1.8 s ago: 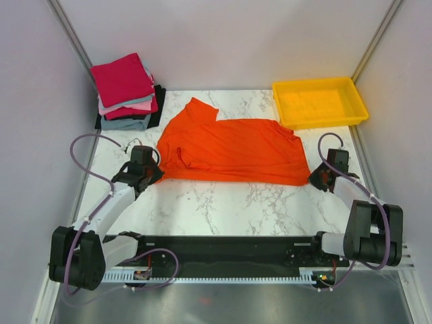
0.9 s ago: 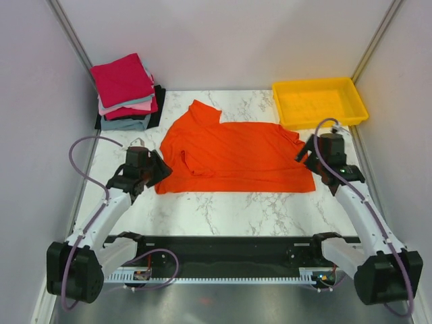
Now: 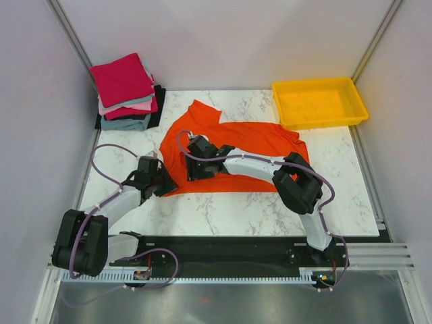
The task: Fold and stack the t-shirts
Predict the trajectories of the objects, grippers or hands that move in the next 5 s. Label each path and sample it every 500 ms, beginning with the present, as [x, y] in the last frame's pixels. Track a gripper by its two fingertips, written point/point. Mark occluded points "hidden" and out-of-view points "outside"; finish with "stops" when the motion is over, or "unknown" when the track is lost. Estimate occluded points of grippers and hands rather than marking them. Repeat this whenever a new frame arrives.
orange t-shirt: [231, 154] [231, 154] [231, 154] [231, 154] [231, 154] [231, 154] [231, 154] [231, 154] [231, 163] [232, 171] [232, 171]
robot's left gripper: [172, 188]/[177, 185] [172, 188]/[177, 186] [172, 188]/[176, 186] [172, 188]/[176, 186] [163, 180]/[177, 172] [152, 192]/[167, 183] [151, 192]/[163, 182] [160, 185]/[160, 185] [155, 183]/[155, 183] [148, 204]/[160, 188] [155, 147]/[170, 137]
robot's right gripper: [188, 179]/[200, 177] [186, 170]/[198, 166] [197, 171]/[200, 170] [203, 160]/[211, 157] [237, 141]/[255, 139] [300, 175]/[315, 185] [302, 178]/[311, 186] [306, 183]/[306, 183] [313, 186]/[313, 186] [308, 188]/[319, 208] [311, 149]/[327, 165]

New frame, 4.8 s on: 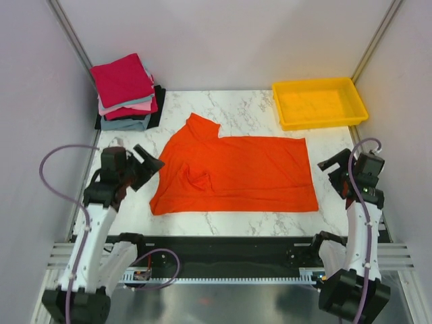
orange t-shirt: [232, 171] [232, 171] [232, 171] [232, 171] [232, 171] [232, 170] [232, 170] [232, 172] [234, 178] [236, 183] [235, 184]
robot's left gripper: [149, 176]/[163, 163] [174, 102]/[187, 97] [188, 113]/[197, 110] [196, 117]/[202, 115] [200, 118]/[200, 118] [199, 108]/[199, 108] [199, 111]/[199, 111] [192, 114]/[192, 114] [184, 143]/[184, 143] [177, 164]/[177, 164] [177, 176]/[177, 176]
robot's right gripper: [319, 164]/[332, 182] [296, 145]/[314, 157] [294, 146]/[312, 157] [294, 148]/[312, 158] [294, 149]/[313, 160] [299, 137]/[309, 143] [303, 138]/[303, 139] [305, 134]/[305, 134] [309, 138]/[309, 138] [311, 150]/[311, 150] [312, 170]/[312, 170]

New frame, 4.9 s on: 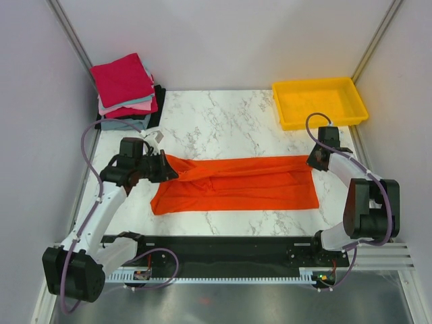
orange t-shirt: [236, 184] [234, 185] [234, 185] [234, 185] [234, 184] [234, 184] [234, 184] [234, 184] [236, 184] [238, 184] [225, 179]
robot's left gripper: [177, 175]/[177, 175] [172, 189]/[181, 187] [176, 169]/[180, 168] [182, 179]/[184, 178] [183, 177]/[184, 177] [183, 177]/[184, 177] [183, 177]/[184, 177] [181, 177]/[182, 176] [186, 168]/[195, 165] [194, 185]/[202, 183] [210, 144]/[216, 142]
robot's right gripper: [312, 165]/[312, 165] [305, 167]/[324, 178] [248, 152]/[266, 154] [190, 172]/[197, 171] [186, 189]/[192, 186] [211, 202]/[219, 199] [197, 182]/[205, 179] [217, 196]/[226, 193] [242, 162]/[256, 160] [259, 181]/[273, 179] [211, 210]/[224, 207]

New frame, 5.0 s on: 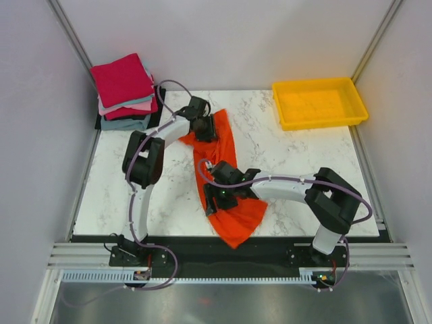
orange t-shirt: [223, 178] [216, 177] [215, 177] [214, 177] [212, 171] [211, 165] [210, 158] [210, 157] [210, 157] [211, 157] [213, 160]
robot's left gripper: [211, 141]/[218, 140] [216, 114]/[231, 115] [177, 104]/[195, 102] [171, 170]/[188, 171] [174, 179]/[190, 181] [171, 176]/[186, 177] [170, 203]/[184, 198] [173, 211]/[182, 207] [176, 212]/[184, 208] [181, 211]/[183, 210] [189, 218]/[189, 218]
robot's right gripper: [207, 213]/[220, 209] [200, 185]/[215, 181] [212, 132]/[228, 132] [200, 129]/[214, 130] [192, 111]/[204, 114] [196, 99]/[208, 102] [232, 158]/[247, 159] [233, 213]/[246, 213] [229, 217]/[235, 217] [235, 217]/[235, 217] [245, 216]/[245, 216]

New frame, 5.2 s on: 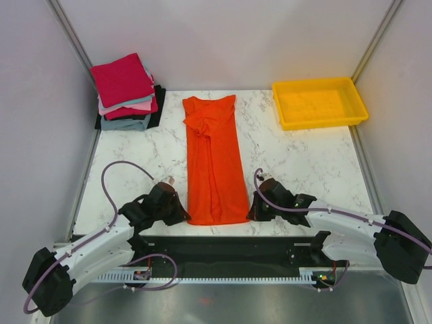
orange t-shirt: [215, 161] [212, 149] [212, 143] [213, 139] stops
robot's left gripper: [189, 217]/[189, 217] [196, 187]/[196, 187] [189, 161]/[189, 161] [191, 144]/[191, 144] [191, 143]/[192, 143] [176, 116]/[191, 111] [170, 155]/[184, 151] [168, 166]/[181, 162] [169, 165]/[183, 161] [176, 175]/[188, 169] [181, 174]/[193, 168]
robot's right gripper: [247, 217]/[247, 217] [237, 179]/[237, 179] [238, 155]/[238, 155] [235, 139]/[235, 139] [233, 141]/[236, 141] [239, 118]/[254, 121] [213, 151]/[214, 150] [213, 138]/[215, 138] [229, 118]/[241, 119] [240, 159]/[253, 161] [234, 167]/[243, 168]

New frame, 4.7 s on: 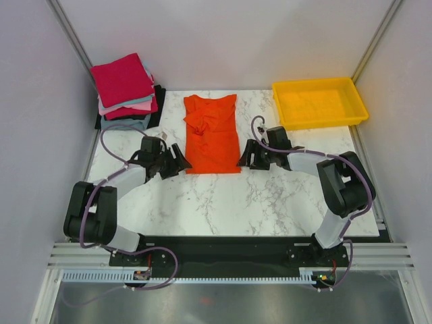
orange t-shirt: [212, 136] [212, 136] [211, 136] [212, 152] [213, 164] [213, 161] [213, 157] [212, 150] stops
robot's left gripper: [178, 172]/[191, 166] [184, 172]/[194, 167] [191, 171]/[191, 171] [198, 186]/[198, 186] [192, 187]/[192, 187] [188, 166]/[188, 166] [187, 150]/[187, 150] [188, 134]/[188, 134] [178, 127]/[190, 120] [203, 139]/[216, 137] [199, 165]/[210, 162]
robot's right gripper: [238, 165]/[250, 167] [232, 168]/[239, 169] [235, 170]/[235, 170] [246, 186]/[246, 186] [250, 177]/[250, 177] [243, 156]/[243, 156] [239, 140]/[239, 140] [232, 124]/[233, 124] [229, 108]/[243, 112] [224, 114]/[228, 116] [220, 126]/[222, 129]

